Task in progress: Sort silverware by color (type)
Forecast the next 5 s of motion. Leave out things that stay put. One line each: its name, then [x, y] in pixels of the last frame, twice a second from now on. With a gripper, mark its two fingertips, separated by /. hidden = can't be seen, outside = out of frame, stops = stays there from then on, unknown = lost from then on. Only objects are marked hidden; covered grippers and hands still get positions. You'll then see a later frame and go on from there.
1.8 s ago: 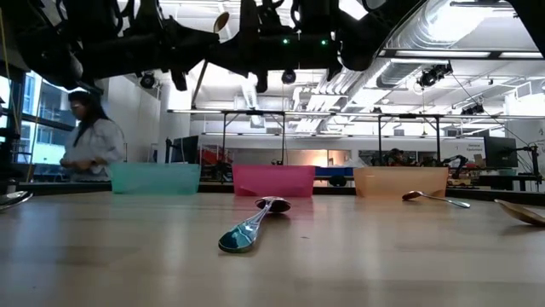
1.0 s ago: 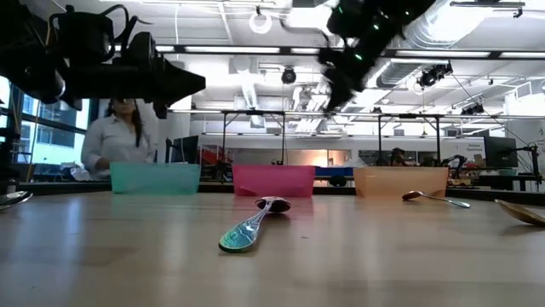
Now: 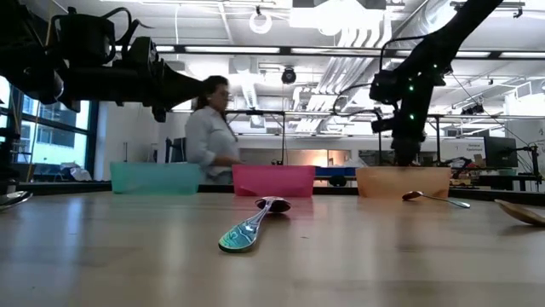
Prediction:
silver spoon: [435, 200] [435, 200] [435, 200] [436, 200] [425, 194] [368, 158] [322, 83] [282, 46] [267, 37] [259, 39] [219, 86]
robot's left gripper: [206, 91]/[205, 87] [205, 99]/[205, 95] [205, 102]/[205, 98] [205, 103]/[205, 100] [205, 107]/[205, 103] [206, 107]/[206, 102] [245, 101]/[246, 92] [275, 65]/[274, 49] [276, 48]/[274, 34] [271, 44]/[271, 43] [220, 102]/[220, 102]
robot's right gripper: [401, 173]/[401, 171] [378, 145]/[379, 145] [399, 171]/[408, 172] [425, 194]/[438, 196] [416, 204]/[417, 205] [347, 154]/[347, 154] [310, 74]/[310, 74] [271, 33]/[271, 33] [254, 20]/[254, 20] [255, 21]/[255, 25] [273, 55]/[275, 59]

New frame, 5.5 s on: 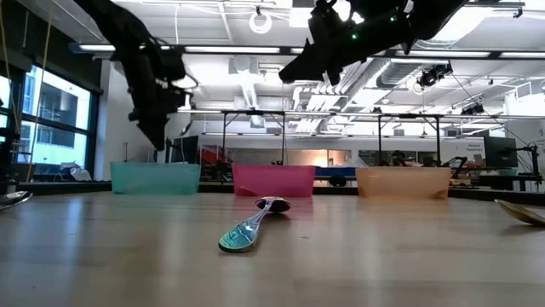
silver spoon: [170, 143] [158, 175] hidden hidden hidden hidden hidden hidden hidden hidden hidden
purple-handled spoon: [12, 200] [12, 200] [12, 200] [12, 200] [12, 200] [12, 200] [14, 200] [68, 207] [88, 214] stops
robot's left gripper: [162, 148]/[162, 148] [155, 170]/[156, 170] [161, 154]/[162, 154] [163, 136]/[163, 136] [88, 156]/[89, 155] outside outside [76, 177]/[76, 177] [117, 159]/[119, 152] [101, 205]/[104, 200] [80, 233]/[79, 235]
robot's right gripper: [280, 77]/[280, 77] [280, 79]/[281, 79] [281, 82]/[282, 82] [303, 104]/[303, 104] [302, 96]/[302, 96] [302, 92]/[302, 92] [305, 85]/[305, 85] [306, 85]/[306, 86] [284, 86]/[285, 96] [281, 90]/[282, 99] [281, 92]/[282, 100]

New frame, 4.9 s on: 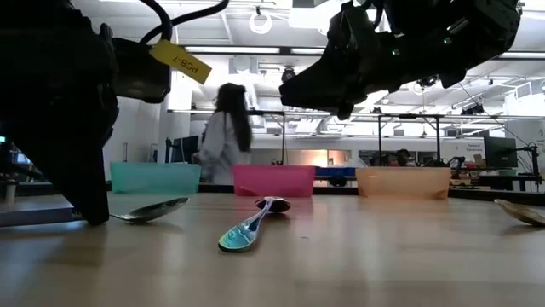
purple-handled spoon: [89, 214] [83, 214] [104, 186] [171, 129] [211, 88] [220, 67] [232, 75] [265, 98] [284, 132] [280, 164] hidden
robot's left gripper: [91, 229]/[92, 231] [73, 235]/[73, 235] [117, 189]/[117, 189] [203, 116]/[203, 116] [227, 61]/[227, 61] [228, 50]/[228, 50] [227, 58]/[227, 52] [218, 63]/[218, 61] [217, 75]/[217, 75] [215, 85]/[215, 85] [212, 95]/[212, 95]
robot's right gripper: [281, 91]/[283, 100] [280, 96]/[282, 103] [279, 101]/[281, 107] [275, 90]/[277, 102] [212, 61]/[221, 83] [201, 75]/[204, 79] [206, 85]/[207, 86] [262, 120]/[263, 121] [280, 134]/[281, 134] [278, 178]/[279, 178] [277, 167]/[280, 166]

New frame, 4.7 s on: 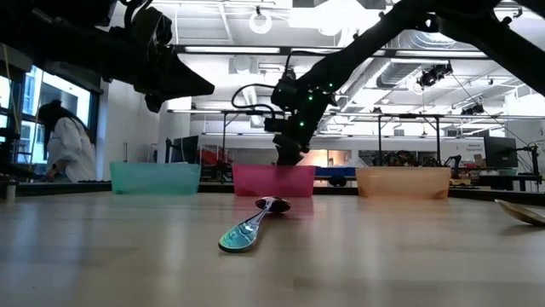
gold spoon: [524, 214] [524, 214] [524, 214] [524, 214] [524, 214] [524, 214] [473, 191] [434, 179] [403, 174] [395, 185] hidden
robot's left gripper: [214, 90]/[214, 90] [202, 102]/[202, 102] [182, 123]/[182, 123] [184, 106]/[184, 106] [185, 111]/[185, 111] stops
robot's right gripper: [277, 178]/[279, 177] [273, 152]/[274, 152] [289, 137]/[289, 137] [382, 142]/[382, 142] [519, 149]/[523, 159] outside [497, 204]/[497, 204] [399, 158]/[399, 158] [389, 162]/[389, 162] [388, 180]/[388, 179] [357, 152]/[357, 152]

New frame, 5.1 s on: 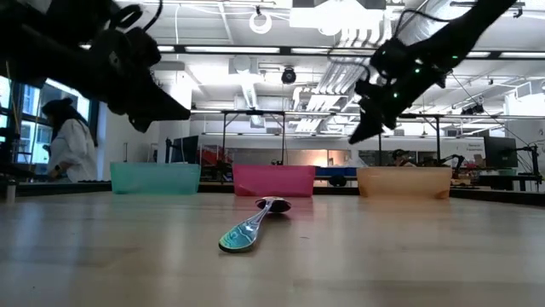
shiny silver spoon with blue-green sheen: [254, 224] [254, 224] [254, 224] [284, 224] [313, 224] [337, 223] [314, 221] [223, 203] [200, 168] [177, 132] [170, 148]
robot's left gripper: [189, 115]/[189, 115] [225, 105]/[225, 105] [254, 152]/[266, 145] [262, 211]/[290, 204] [294, 202]/[319, 192] [312, 209]/[352, 189] [293, 216]/[322, 214] [241, 213]/[242, 214] [204, 183]/[204, 184] [181, 135]/[181, 135] [171, 149]/[171, 149]
robot's right gripper: [350, 145]/[350, 145] [345, 135]/[345, 135] [350, 128]/[350, 128] [349, 125]/[349, 125] [348, 123]/[348, 123] [347, 119]/[347, 119] stops

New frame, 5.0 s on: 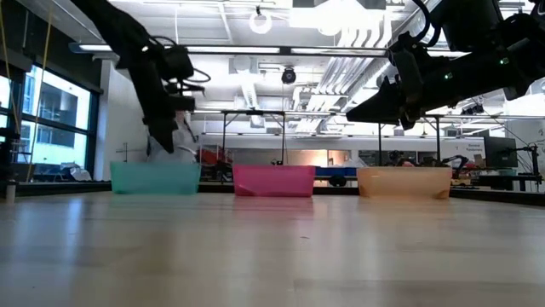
shiny silver spoon with blue-green sheen: [170, 148] [176, 165] [170, 178] hidden hidden hidden hidden hidden hidden hidden hidden
robot's left gripper: [171, 149]/[171, 149] [181, 166]/[181, 166] [171, 168]/[171, 168] [173, 161]/[174, 162] [204, 126]/[204, 126] [198, 111]/[198, 111] [179, 104]/[179, 104] [168, 100]/[168, 100] [150, 88]/[150, 88] [150, 89]/[150, 89] [152, 100]/[152, 100]
robot's right gripper: [346, 118]/[346, 118] [346, 118]/[346, 118] [346, 118]/[346, 118] [345, 119]/[345, 119] [340, 125]/[340, 125] [367, 122]/[367, 122] [389, 115]/[389, 115] [402, 112]/[402, 112] [412, 95]/[412, 95] [412, 100]/[412, 100] [412, 101]/[412, 101]

